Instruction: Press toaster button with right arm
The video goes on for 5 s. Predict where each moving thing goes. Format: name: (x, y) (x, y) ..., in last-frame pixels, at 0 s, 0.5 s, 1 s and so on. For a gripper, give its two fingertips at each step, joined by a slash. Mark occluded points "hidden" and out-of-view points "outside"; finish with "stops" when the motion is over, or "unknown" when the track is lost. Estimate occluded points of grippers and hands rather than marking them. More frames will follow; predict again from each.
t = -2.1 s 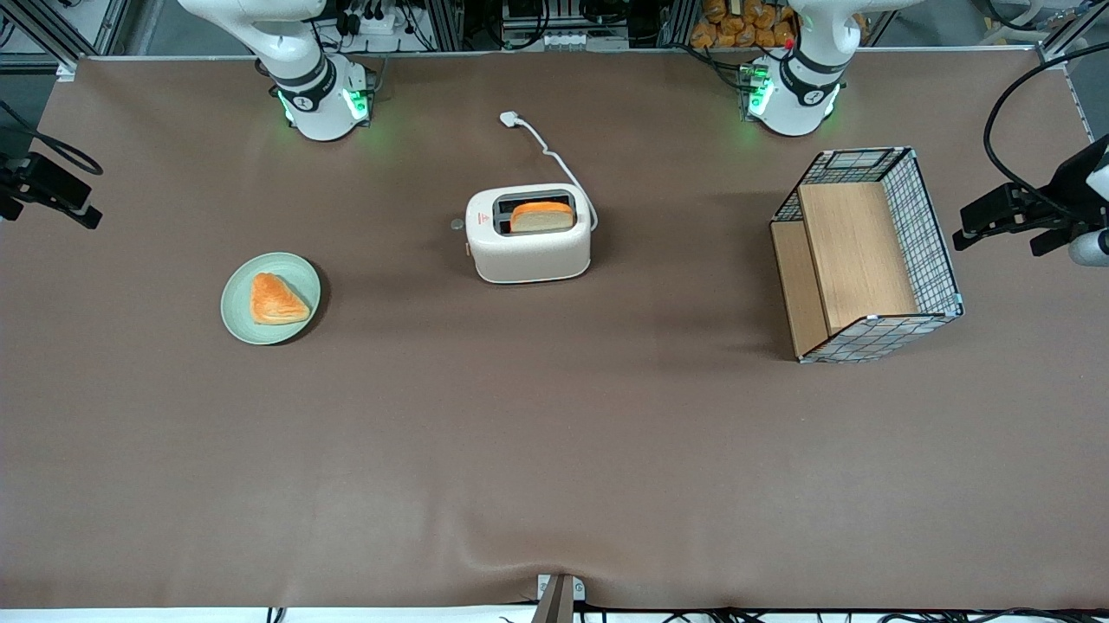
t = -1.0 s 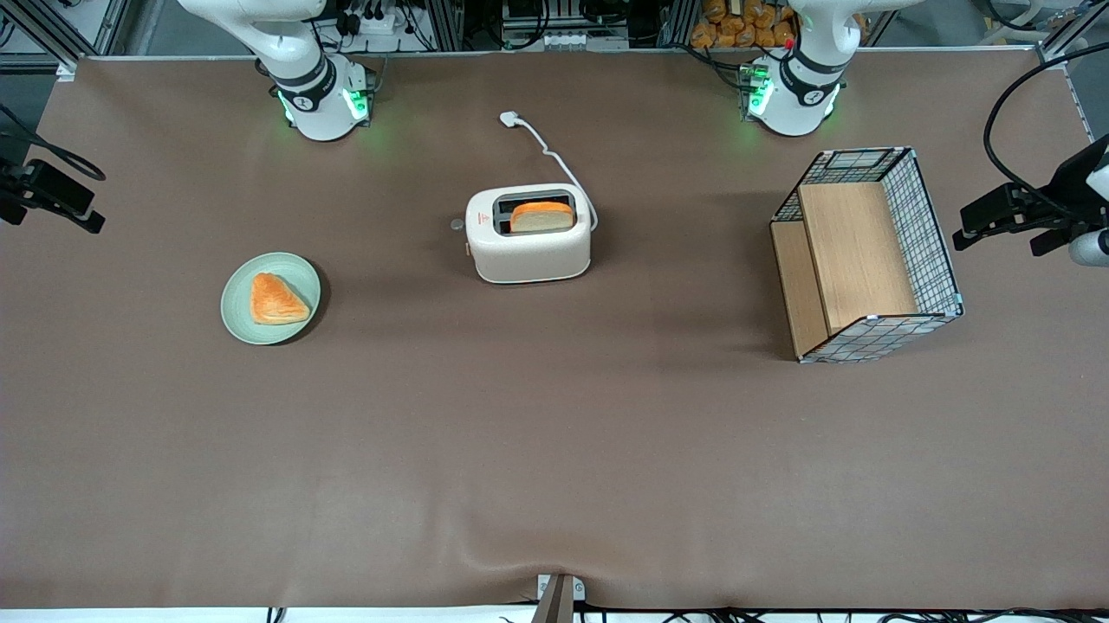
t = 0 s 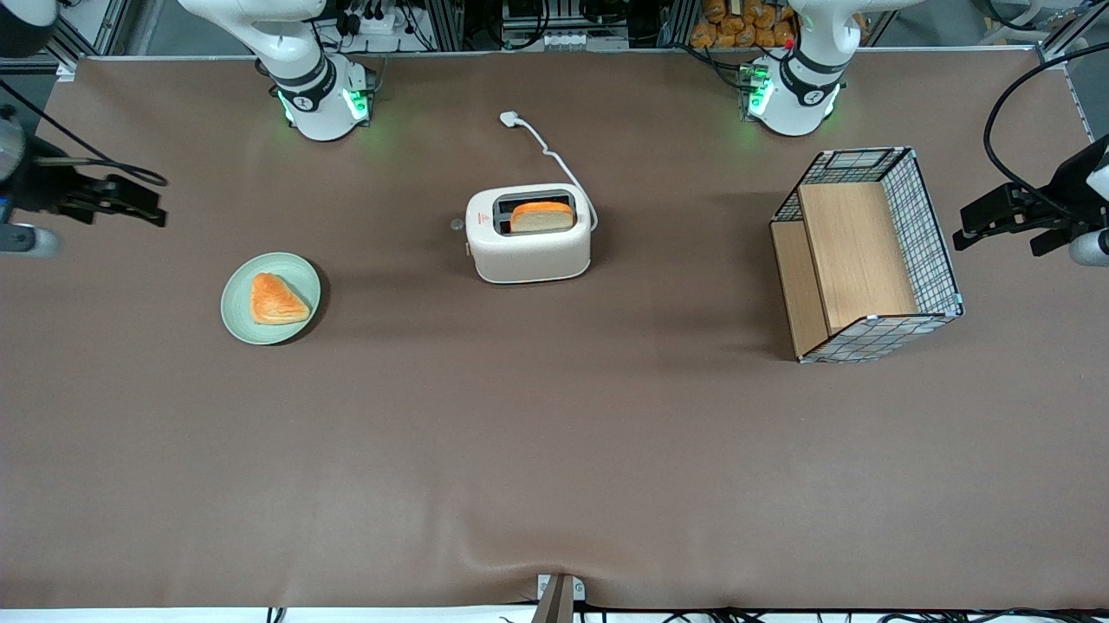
gripper: (96, 218)/(161, 220) (188, 227)/(216, 226) (277, 235)/(277, 235) (352, 234)/(353, 234) (389, 236)/(389, 235) (419, 223)/(420, 223) (441, 222)/(442, 222) (452, 223)/(453, 223) (457, 229)/(457, 229) stops

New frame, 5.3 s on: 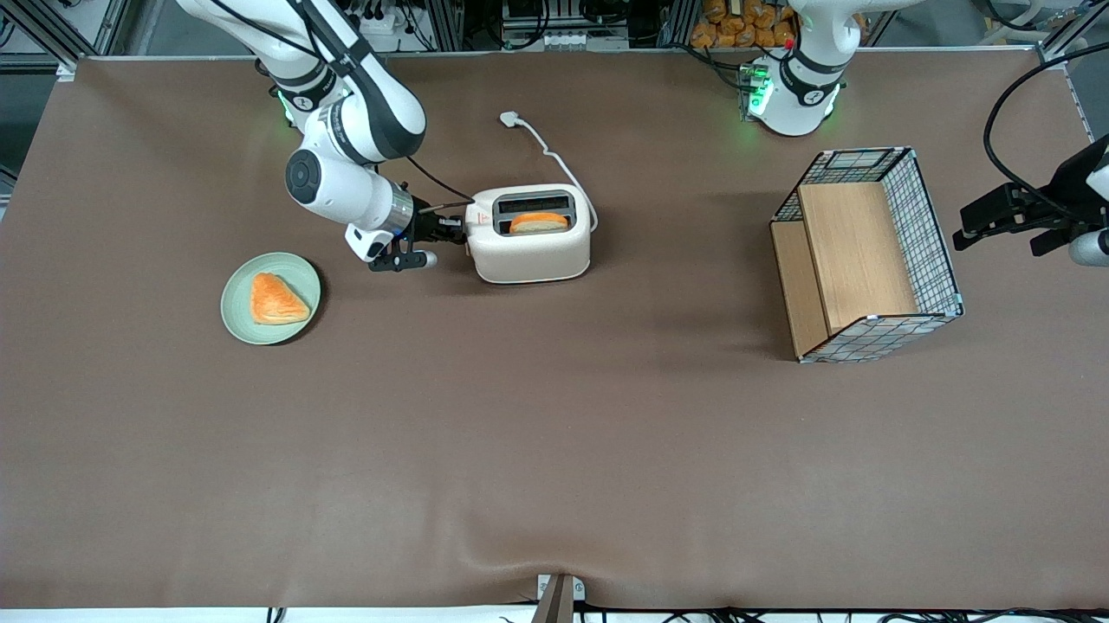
gripper: (461, 240)/(462, 240) (460, 242)/(461, 242) (460, 243)/(460, 243) (460, 243)/(460, 243) (459, 243)/(460, 243) (432, 246)/(445, 244) (329, 267)/(373, 260) (199, 281)/(259, 274) (74, 254)/(146, 256) (18, 207)/(92, 214) (27, 200)/(103, 205)

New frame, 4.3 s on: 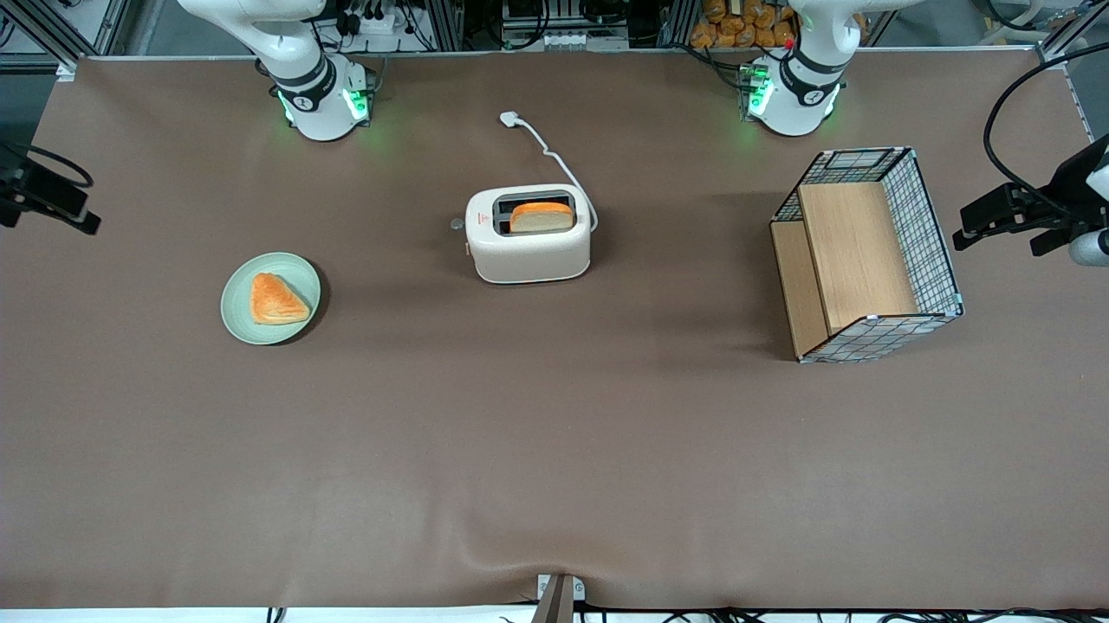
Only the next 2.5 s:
gripper: (20, 221)/(94, 227) (23, 198)/(98, 205) stops

